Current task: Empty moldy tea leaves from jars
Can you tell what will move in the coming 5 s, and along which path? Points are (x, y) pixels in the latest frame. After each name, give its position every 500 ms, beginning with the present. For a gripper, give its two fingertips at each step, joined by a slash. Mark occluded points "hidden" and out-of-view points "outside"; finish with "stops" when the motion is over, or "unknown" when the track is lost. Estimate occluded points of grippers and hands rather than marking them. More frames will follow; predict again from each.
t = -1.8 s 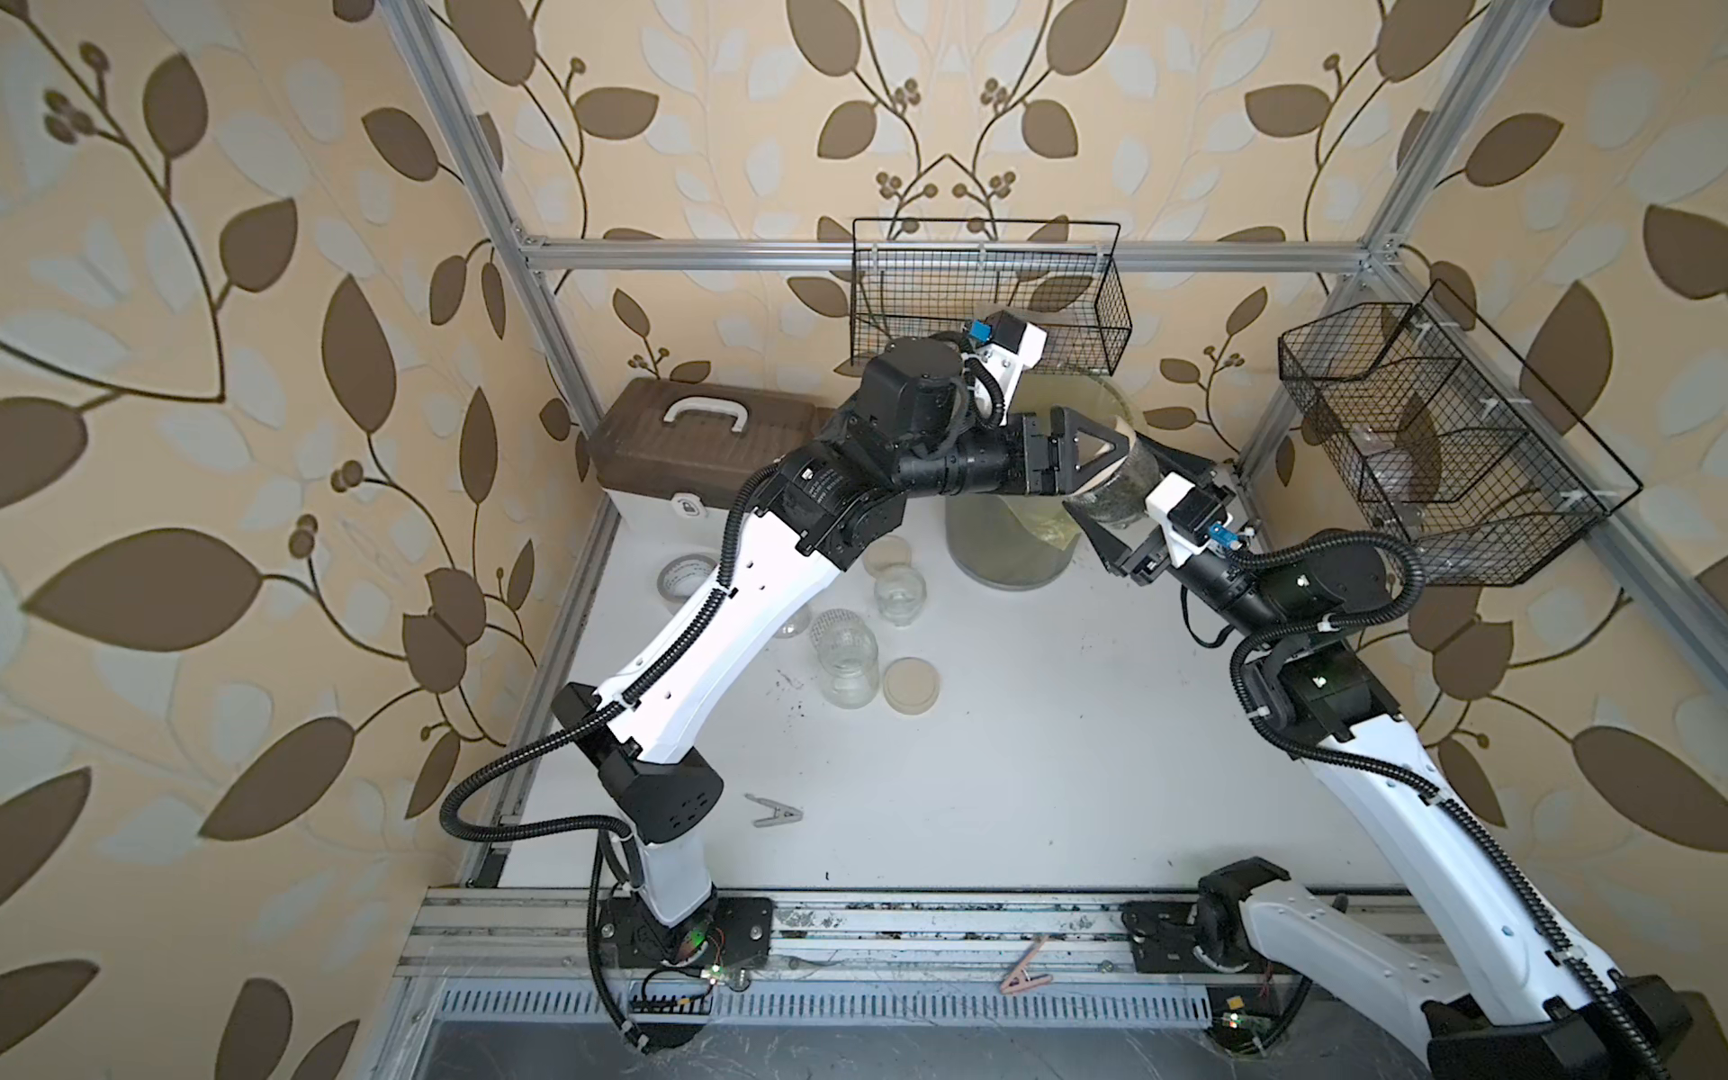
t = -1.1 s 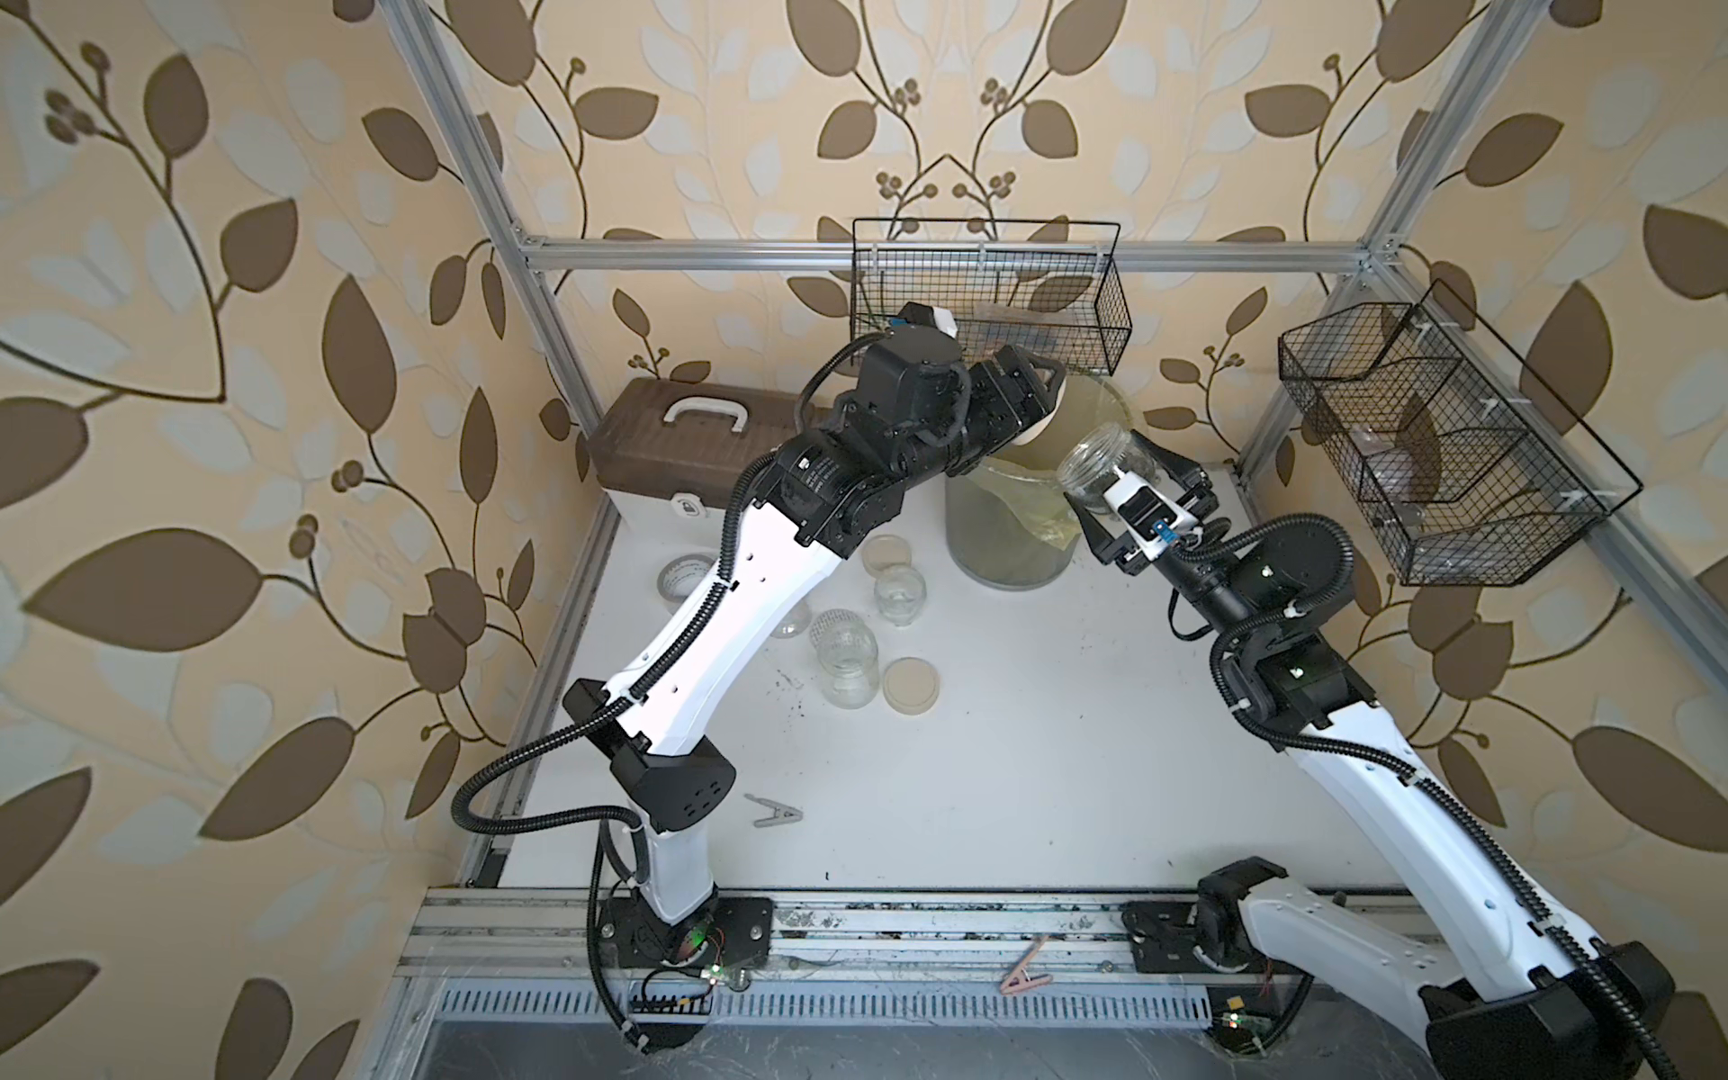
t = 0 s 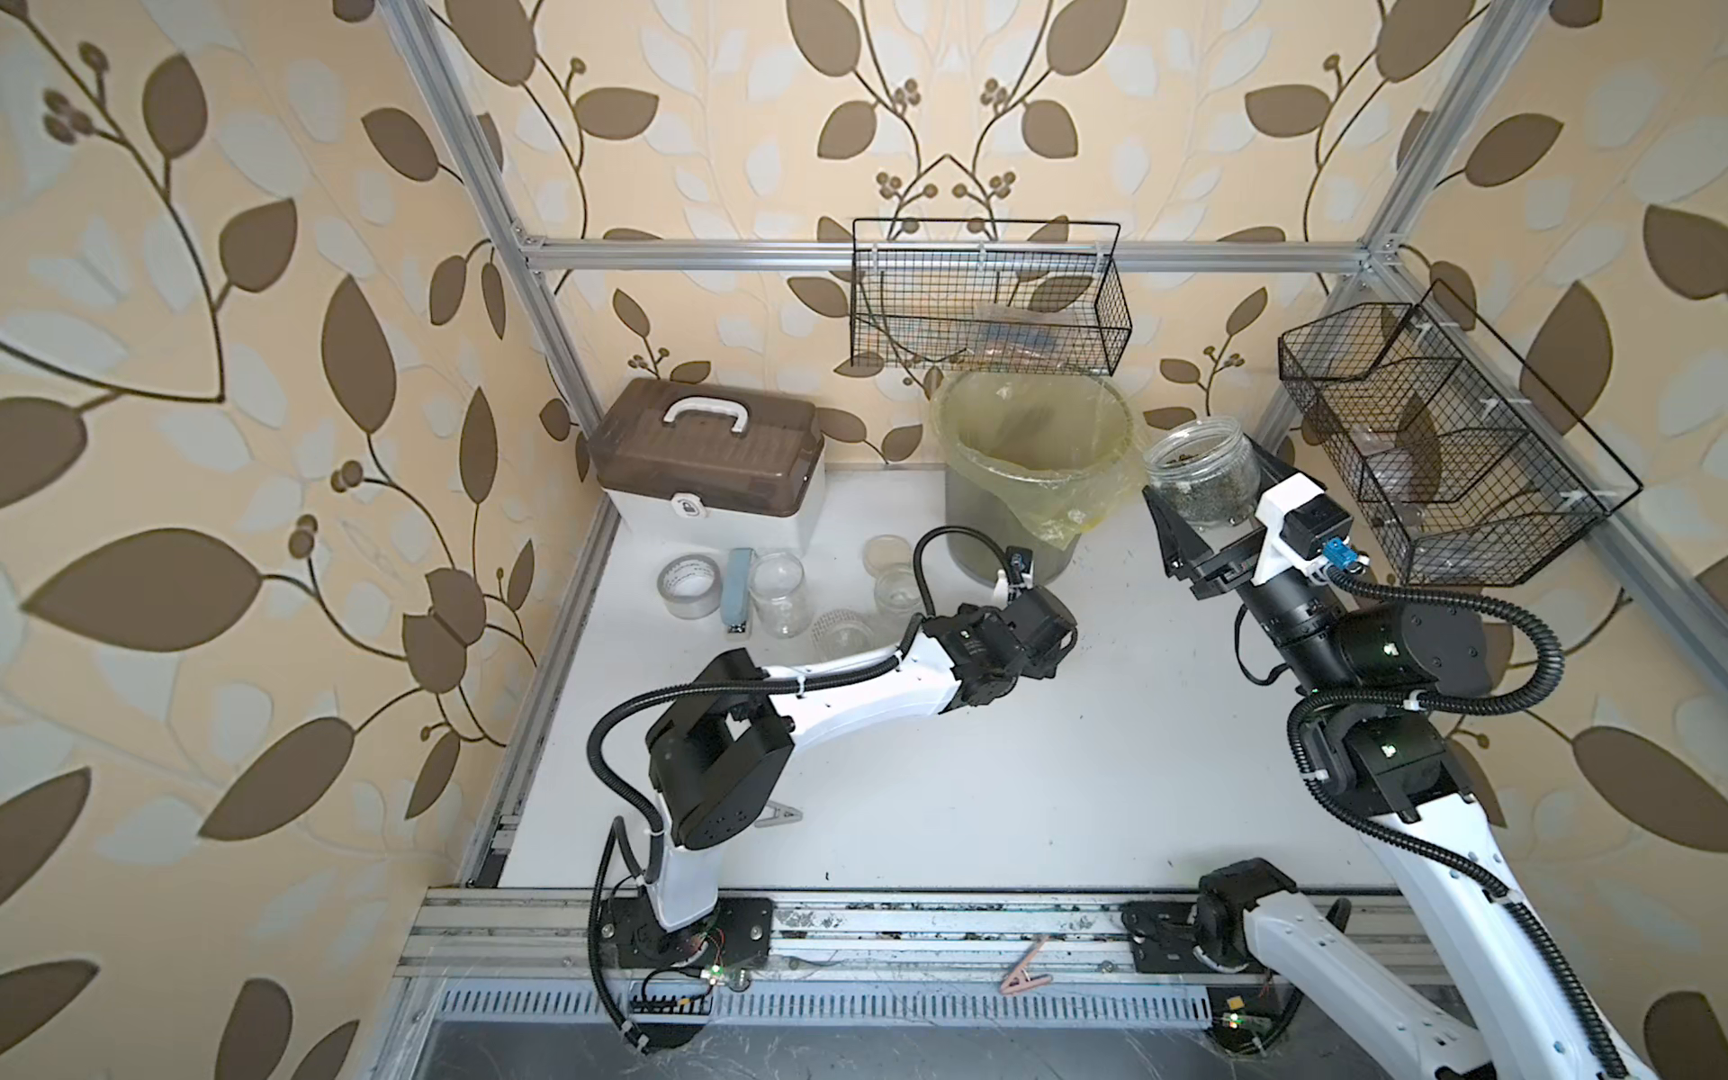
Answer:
clear glass jar with tea leaves: (1207, 478) (1204, 483) (1201, 486) (1188, 477) (1174, 469) (1181, 458) (1178, 455) (1153, 467) (1129, 478) stops
robot's left gripper: (984, 619)/(1044, 631) (948, 643)/(1001, 652) (940, 644)/(995, 652) (956, 616)/(1022, 628) (1020, 463)/(1099, 466) (1080, 460)/(1147, 456) (1053, 433)/(1121, 431) (1076, 436)/(1144, 436) (1082, 448)/(1141, 448) (1079, 452)/(1135, 453) (1079, 445)/(1132, 431)
robot's right gripper: (1150, 485)/(1228, 441) (1149, 494)/(1225, 450) (1149, 497)/(1225, 452) (1141, 493)/(1213, 450) (1118, 486)/(1184, 442) (1136, 464)/(1207, 418) (1129, 461)/(1198, 418) (1088, 480)/(1145, 431) (1074, 493)/(1128, 441) (1067, 499)/(1120, 447) (1072, 490)/(1135, 431)

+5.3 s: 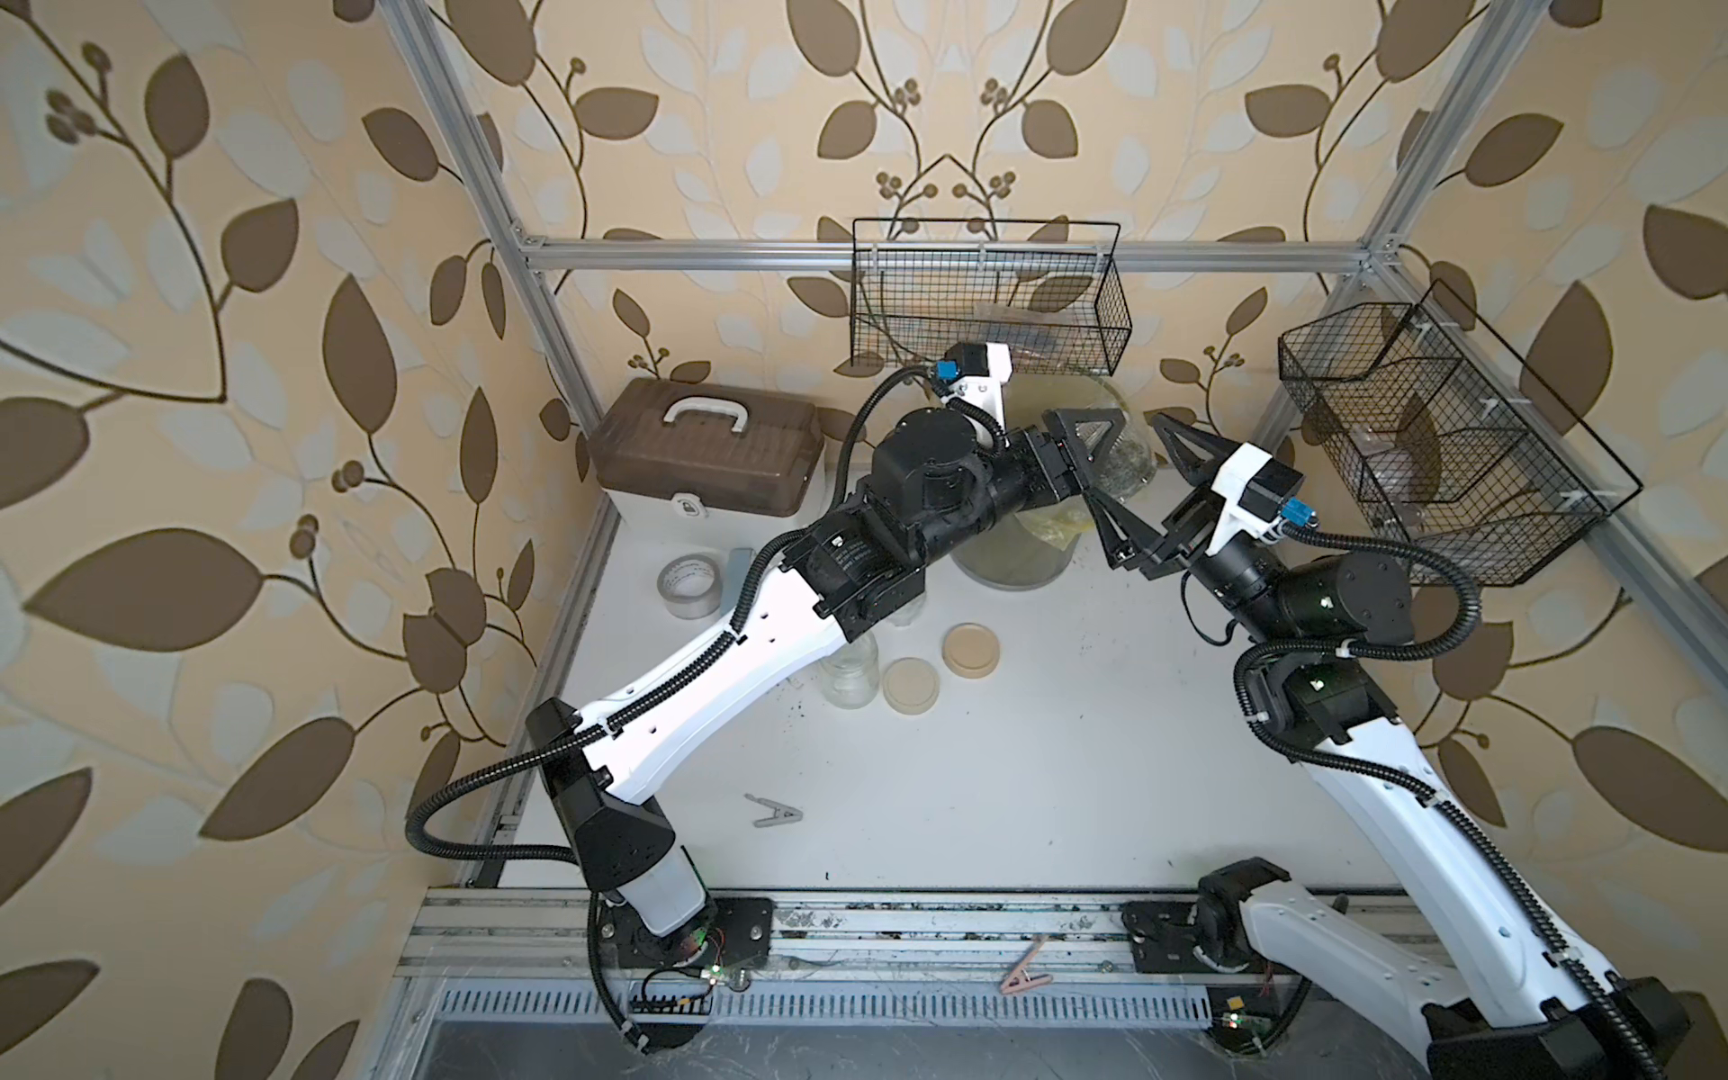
clear glass jar with tea leaves: (1120, 459) (1115, 443) (1115, 432) (1118, 424) (1120, 416) (1123, 405) (1115, 367) (1072, 389) (1053, 413) (1060, 411) (1064, 398)
robot's left gripper: (1067, 437)/(1119, 419) (1060, 424)/(1108, 400) (1064, 419)/(1109, 393) (1067, 410)/(1111, 381) (1071, 408)/(1115, 379) (1052, 392)/(1114, 362) (958, 382)/(1032, 361) (934, 410)/(1017, 403) (936, 430)/(1021, 432) (946, 437)/(1031, 443) (956, 435)/(1042, 446)
robot's right gripper: (1085, 482)/(1153, 419) (1085, 473)/(1145, 408) (1076, 459)/(1126, 398) (1076, 441)/(1120, 382) (1077, 430)/(1114, 380) (1080, 414)/(1119, 370) (1073, 372)/(1123, 341) (1035, 387)/(1083, 370) (1021, 413)/(1066, 401) (1023, 412)/(1068, 402) (1030, 394)/(1076, 383)

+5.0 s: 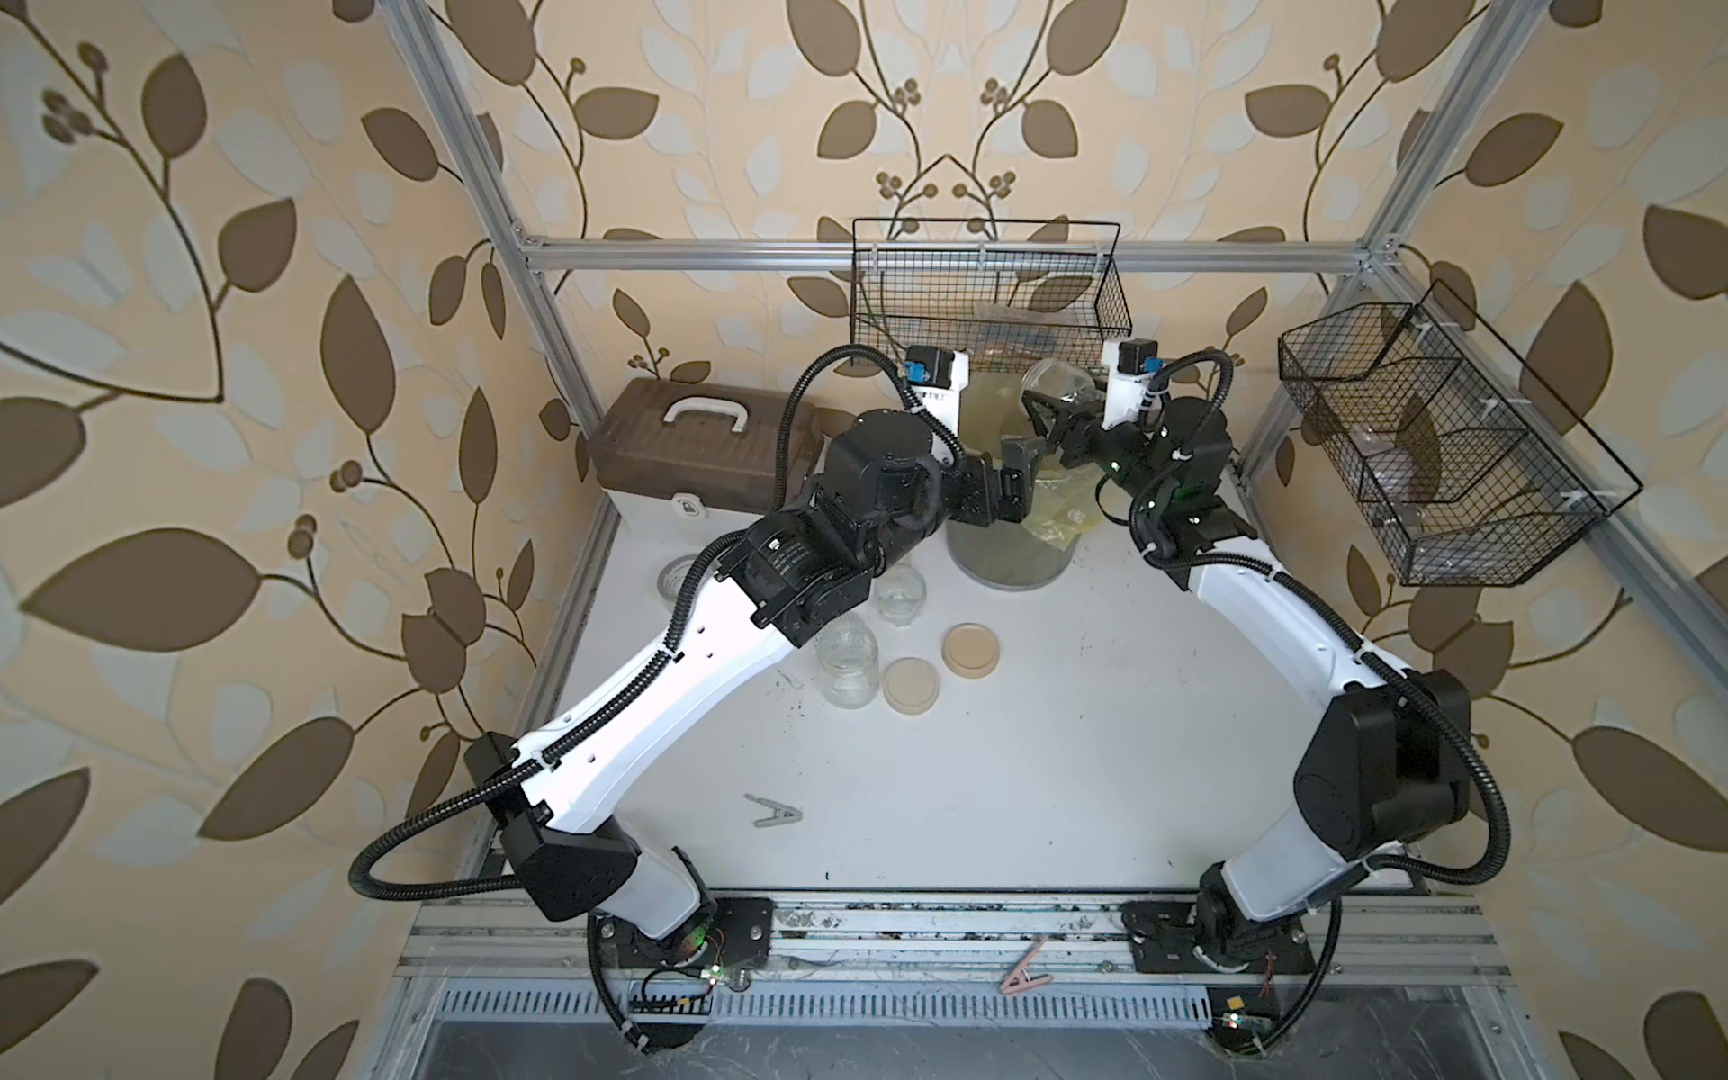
clear glass jar with tea leaves: (1064, 397) (1047, 411) (1043, 408) (1054, 380) (1044, 399) (1040, 409) (1035, 424) (1044, 428) (1052, 431) (1044, 440) (1050, 425)
robot's left gripper: (957, 435)/(1043, 447) (960, 442)/(1045, 456) (960, 449)/(1045, 468) (959, 448)/(1044, 467) (960, 451)/(1045, 470) (958, 450)/(1043, 469) (957, 451)/(1043, 470) (956, 454)/(1041, 475) (976, 438)/(1053, 481) (967, 432)/(1033, 471) (932, 444)/(993, 480)
robot's right gripper: (1029, 394)/(1075, 382) (1016, 411)/(1062, 399) (1011, 406)/(1059, 392) (1023, 372)/(1074, 361) (1013, 390)/(1063, 385) (1012, 406)/(1064, 405) (1011, 433)/(1063, 417) (1018, 438)/(1065, 408) (1041, 432)/(1093, 418) (1024, 455)/(1078, 436) (1040, 431)/(1097, 427)

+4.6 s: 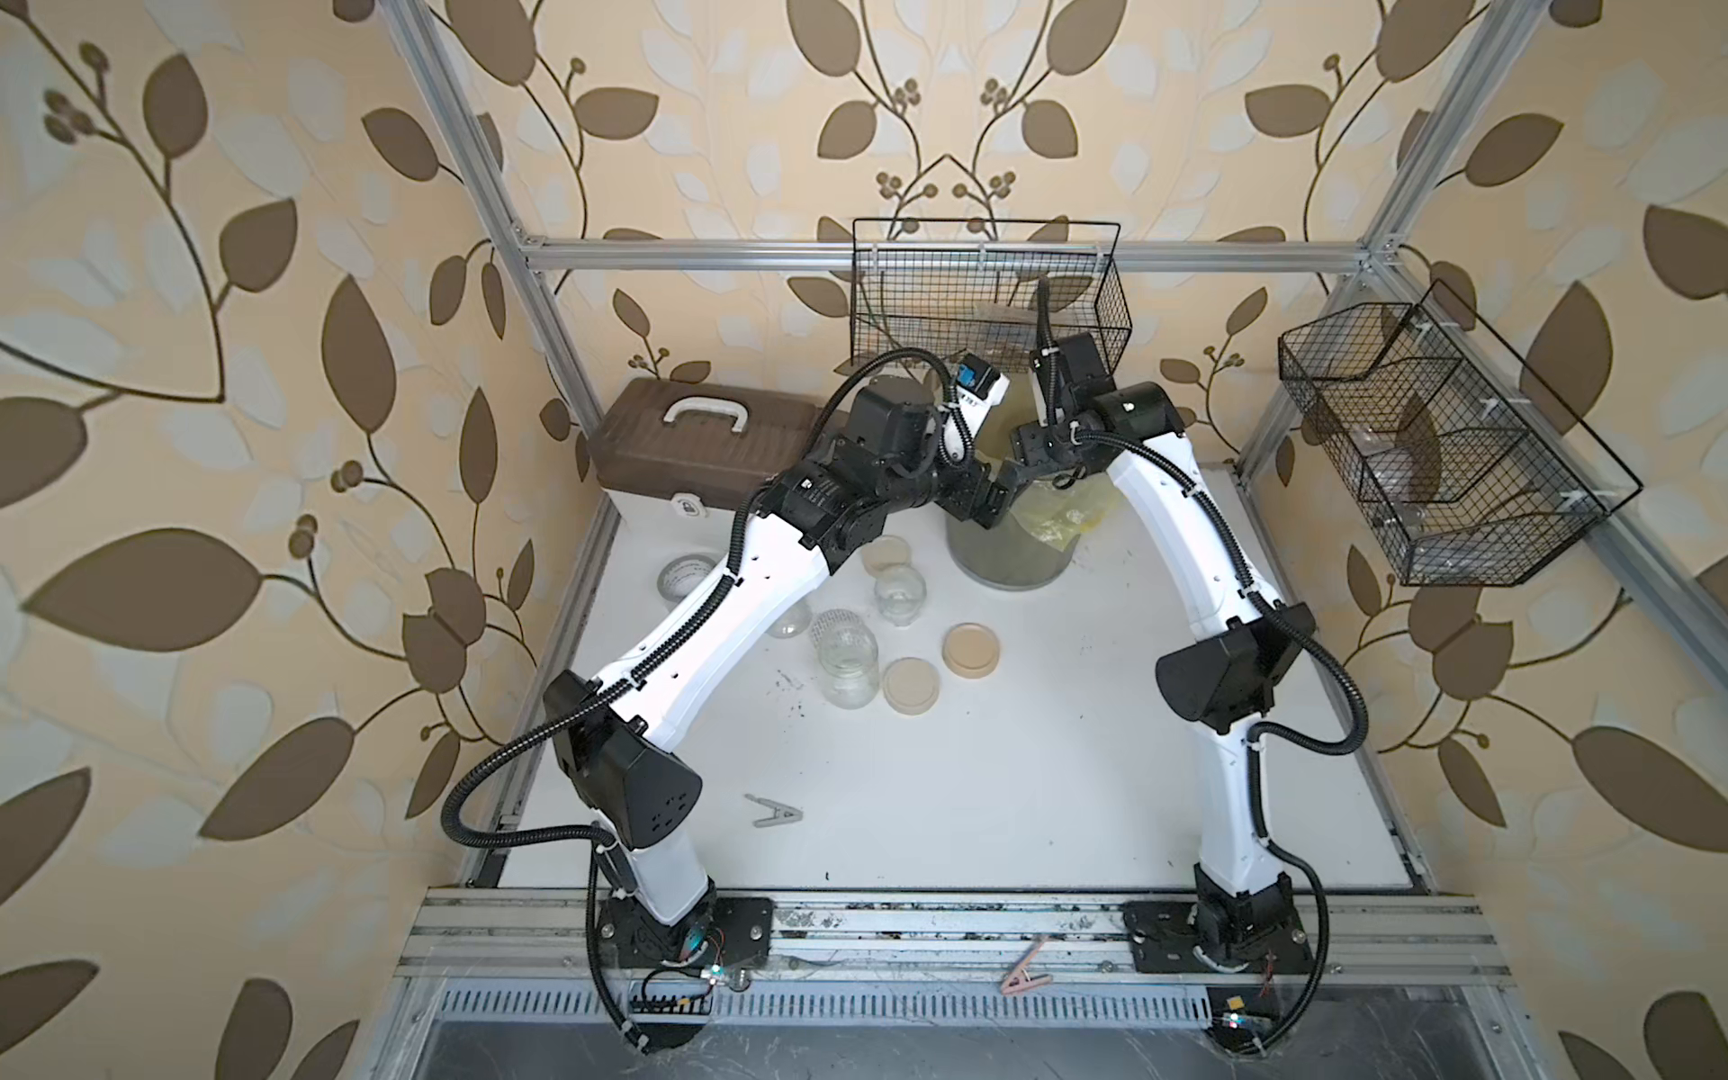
clear glass jar with tea leaves: (1042, 443) (1053, 418) (1053, 418) (1057, 404) (1076, 380) (1074, 380) (1072, 378) (1078, 361) (1081, 345) (1081, 332) (1077, 314)
robot's left gripper: (966, 436)/(1029, 476) (931, 441)/(992, 477) (950, 433)/(1007, 474) (986, 417)/(1025, 483) (1033, 375)/(1062, 443) (1042, 341)/(1071, 416) (1056, 357)/(1077, 419) (1051, 342)/(1093, 387) (1034, 360)/(1085, 413) (1018, 347)/(1064, 408) (1032, 278)/(1075, 353)
robot's right gripper: (1028, 455)/(1083, 440) (1035, 424)/(1091, 423) (1036, 428)/(1090, 426) (1035, 403)/(1081, 414) (1049, 363)/(1093, 378) (1029, 371)/(1072, 381) (1026, 376)/(1070, 385) (1035, 345)/(1077, 359) (1065, 329)/(1111, 346) (1064, 309)/(1098, 334) (1060, 294)/(1079, 315)

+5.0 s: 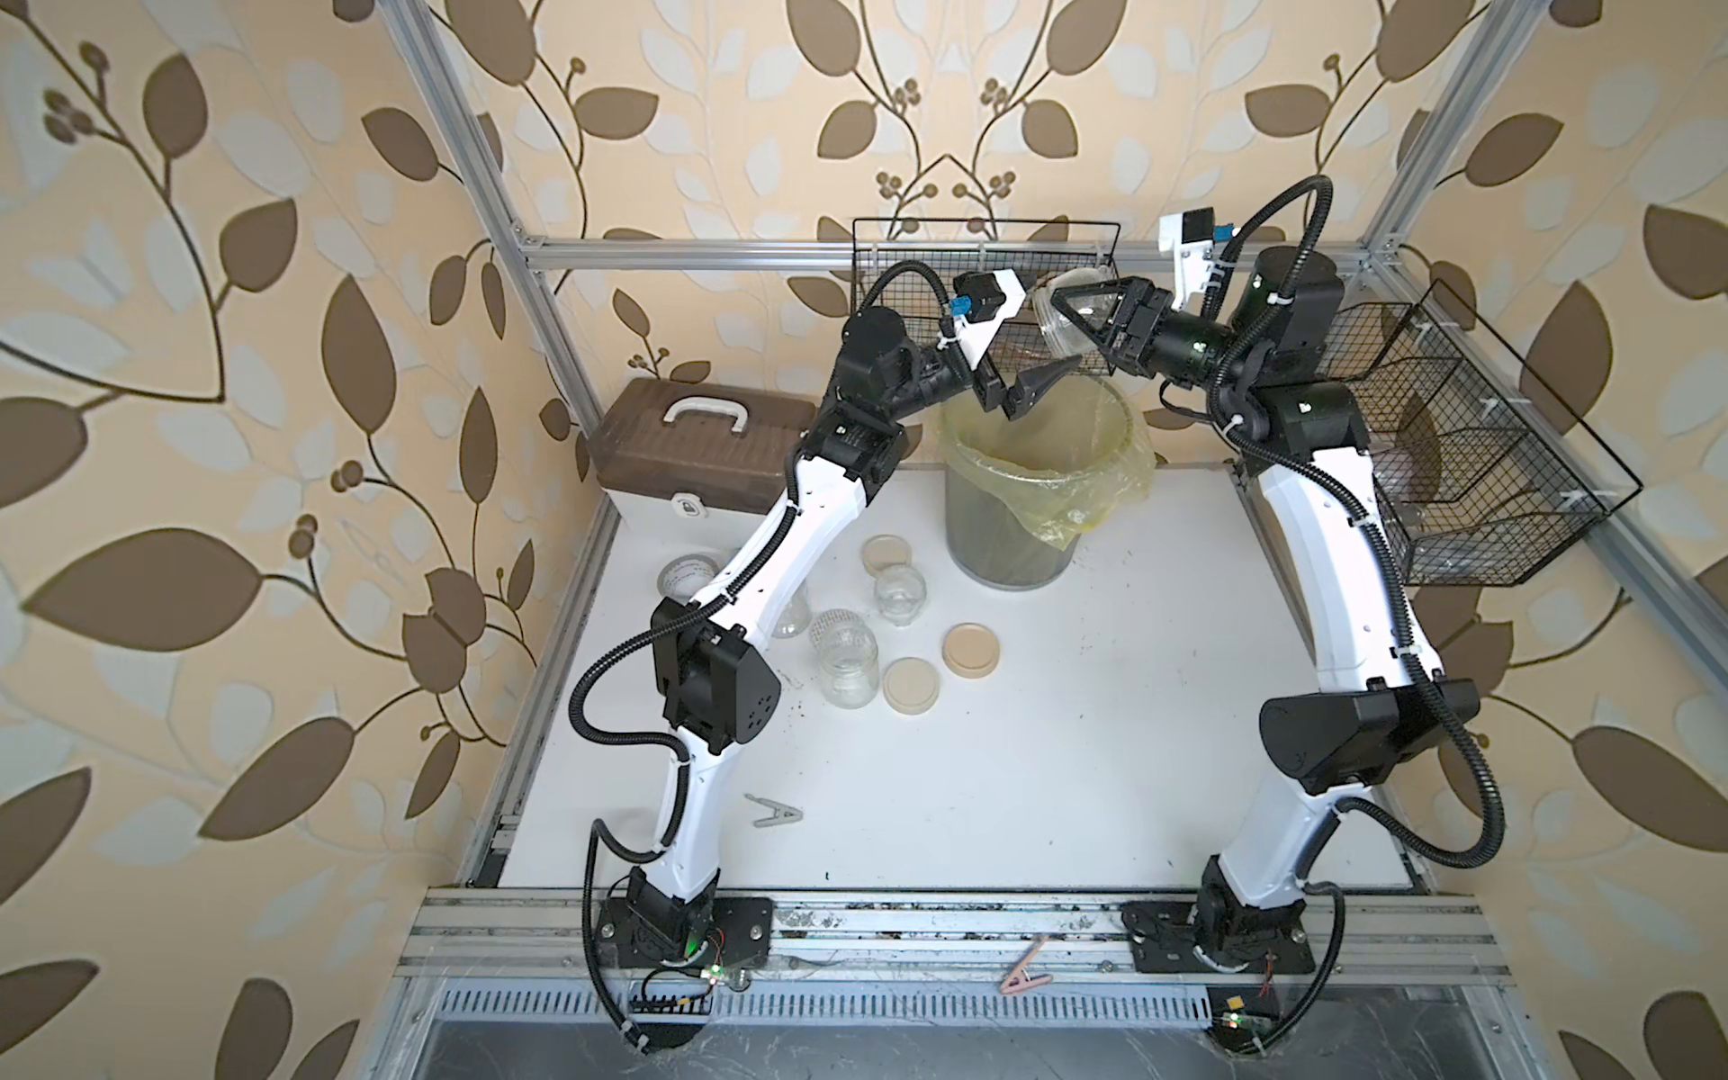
clear glass jar with tea leaves: (1077, 313) (1040, 329) (1035, 327) (1031, 325) (1029, 325) (1029, 327) (1021, 326) (945, 410) (860, 518) (776, 626) (776, 646)
robot's left gripper: (1033, 279)/(1076, 354) (1042, 282)/(1080, 358) (1040, 288)/(1076, 353) (1036, 284)/(1072, 345) (1029, 274)/(1067, 334) (1028, 278)/(1071, 346) (1031, 288)/(1068, 343) (892, 324)/(959, 329) (733, 515)/(802, 504) (716, 660)/(774, 641) (750, 675)/(800, 654)
robot's right gripper: (1059, 294)/(1077, 315) (1018, 313)/(1029, 334) (1016, 307)/(1021, 331) (1020, 300)/(1024, 324) (1019, 304)/(1022, 329) (1020, 308)/(1023, 333) (1024, 311)/(1031, 336) (1147, 306)/(1172, 336) (1102, 338)/(1140, 366) (1089, 352)/(1128, 378) (1097, 354)/(1138, 379)

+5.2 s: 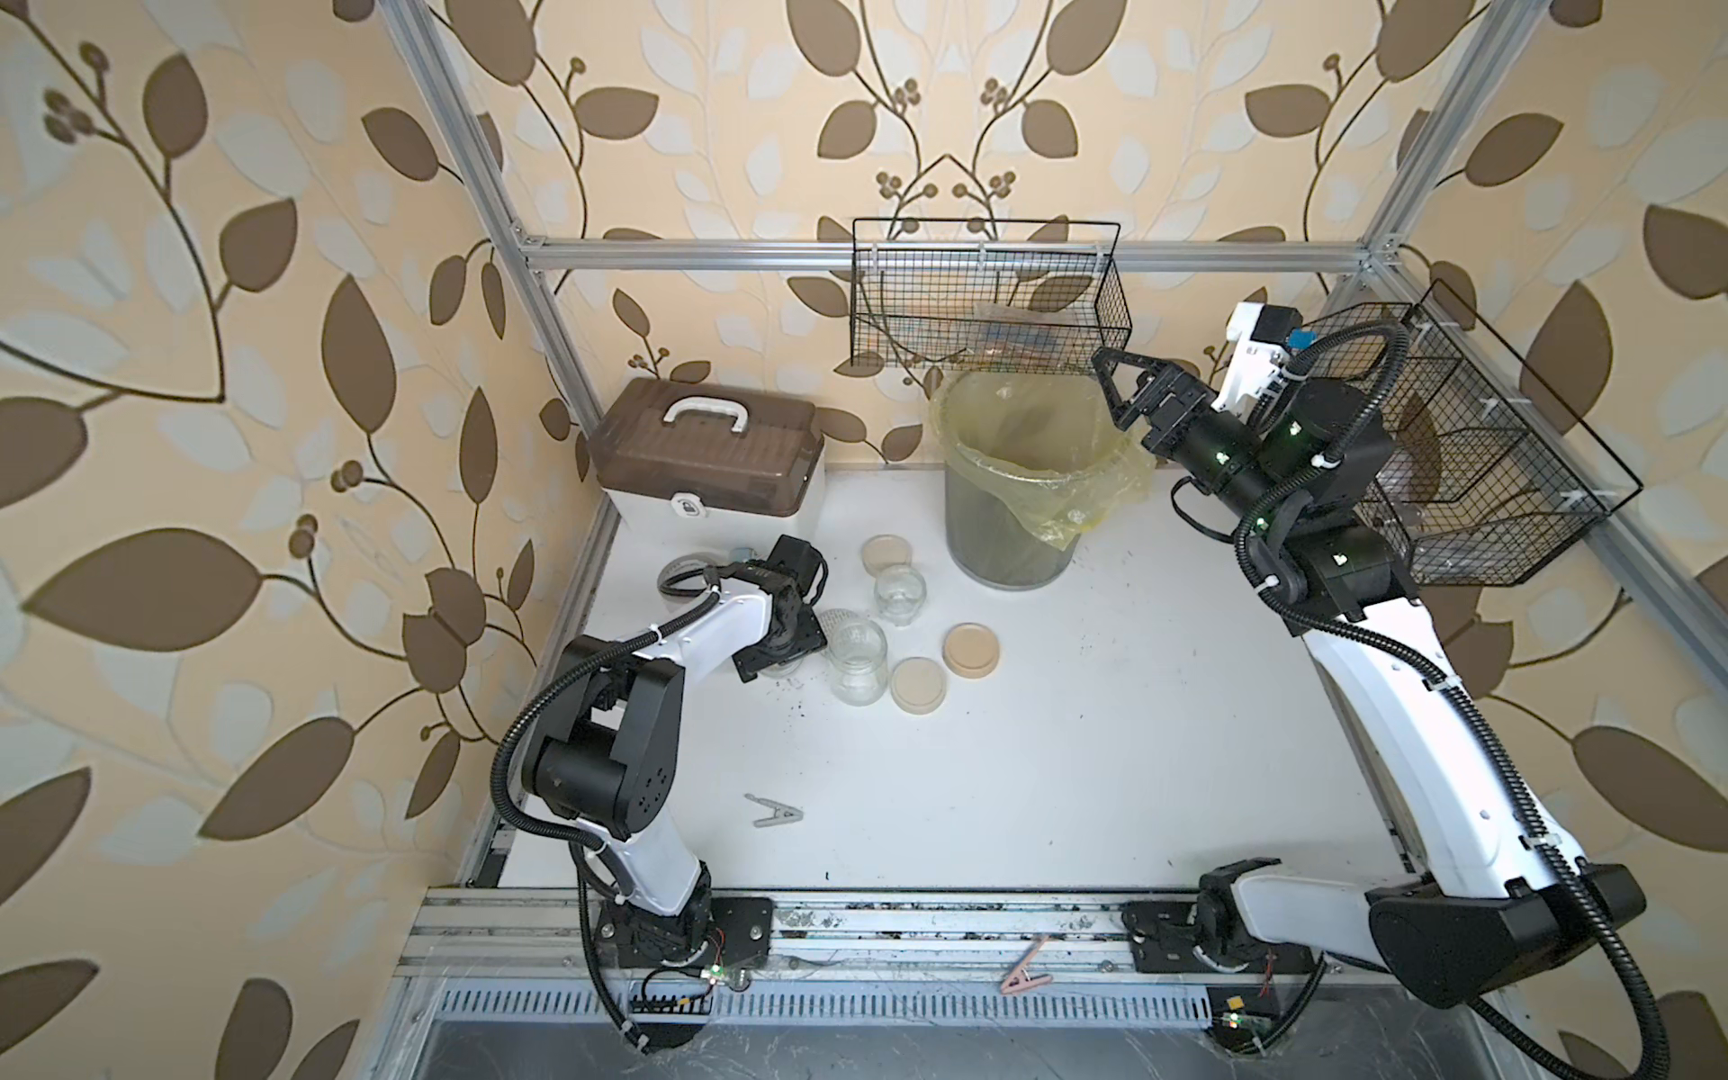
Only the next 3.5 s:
robot's left gripper: (756, 668)/(805, 647) (753, 664)/(811, 640) (752, 662)/(814, 640) (738, 602)/(806, 580) (613, 636)/(689, 600) (640, 687)/(708, 664) (677, 641)/(741, 632) (684, 635)/(747, 628)
robot's right gripper: (1099, 354)/(1140, 378) (1097, 356)/(1139, 380) (1097, 355)/(1139, 380) (1098, 359)/(1141, 383) (1173, 523)/(1238, 555) (1182, 607)/(1253, 636) (1148, 618)/(1216, 628) (1119, 621)/(1185, 621)

